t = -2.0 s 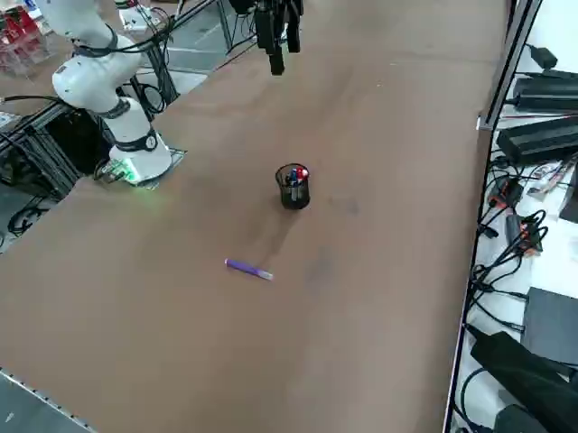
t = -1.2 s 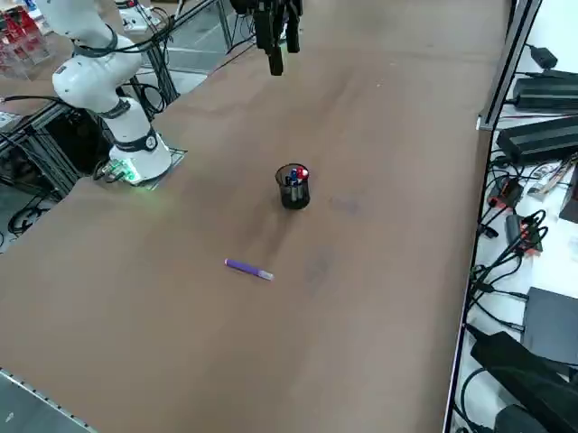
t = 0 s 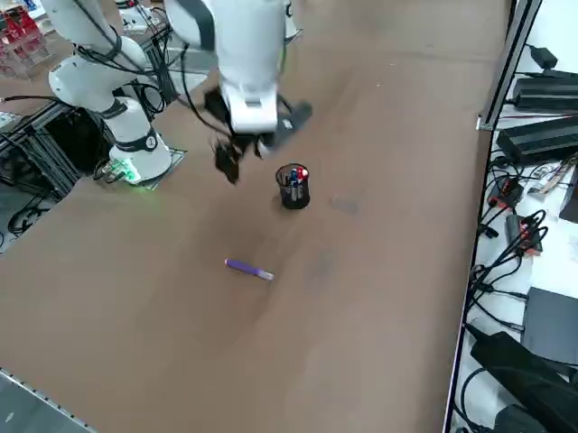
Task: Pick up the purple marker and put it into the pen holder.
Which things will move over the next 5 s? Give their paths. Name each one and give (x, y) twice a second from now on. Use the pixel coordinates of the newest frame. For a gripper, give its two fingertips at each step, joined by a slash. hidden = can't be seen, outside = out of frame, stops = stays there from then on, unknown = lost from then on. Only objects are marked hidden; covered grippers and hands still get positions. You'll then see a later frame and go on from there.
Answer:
purple marker: (249, 270) (249, 270) (249, 270) (249, 270) (249, 270) (249, 270) (250, 269) (251, 268) (259, 245) (273, 199) (287, 153)
gripper: (234, 182)/(260, 157) (258, 239)/(281, 214) (251, 275)/(275, 251) (256, 279)/(279, 255) (258, 286)/(280, 263) (257, 285)/(275, 263) (260, 282)/(271, 269) (264, 278)/(268, 274) (263, 271)/(266, 267) (270, 203)/(275, 200) (294, 165)/(299, 163)

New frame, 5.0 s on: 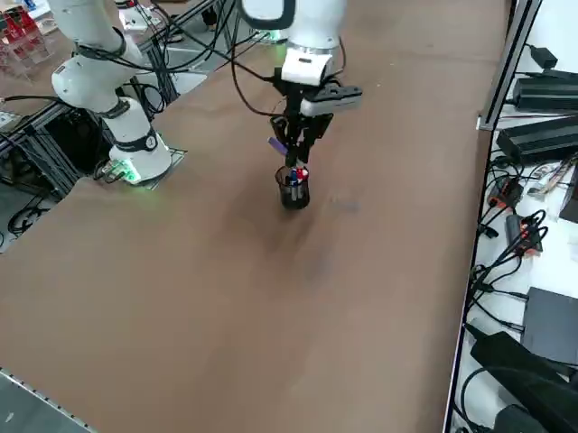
purple marker: (287, 153) (284, 150) (281, 146) (281, 148) (284, 156) (285, 161) (285, 166) (286, 174) (288, 185) stops
gripper: (294, 165)/(299, 163) (294, 161)/(300, 162) (277, 149)/(283, 152) (270, 141)/(275, 144) (276, 150)/(281, 152) (280, 146)/(284, 148) (276, 151)/(280, 154) (268, 142)/(288, 151) (269, 133)/(297, 146) (270, 121)/(299, 140) (271, 114)/(302, 135)

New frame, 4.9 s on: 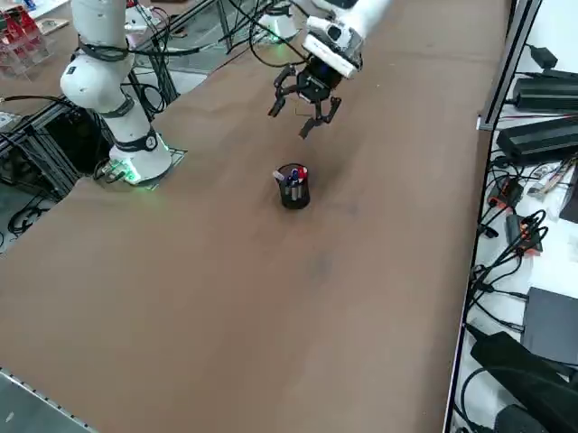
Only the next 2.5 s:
gripper: (271, 116)/(302, 138) (267, 118)/(301, 132) (266, 123)/(298, 122) (278, 106)/(303, 89) (283, 86)/(297, 64) (277, 70)/(291, 50)

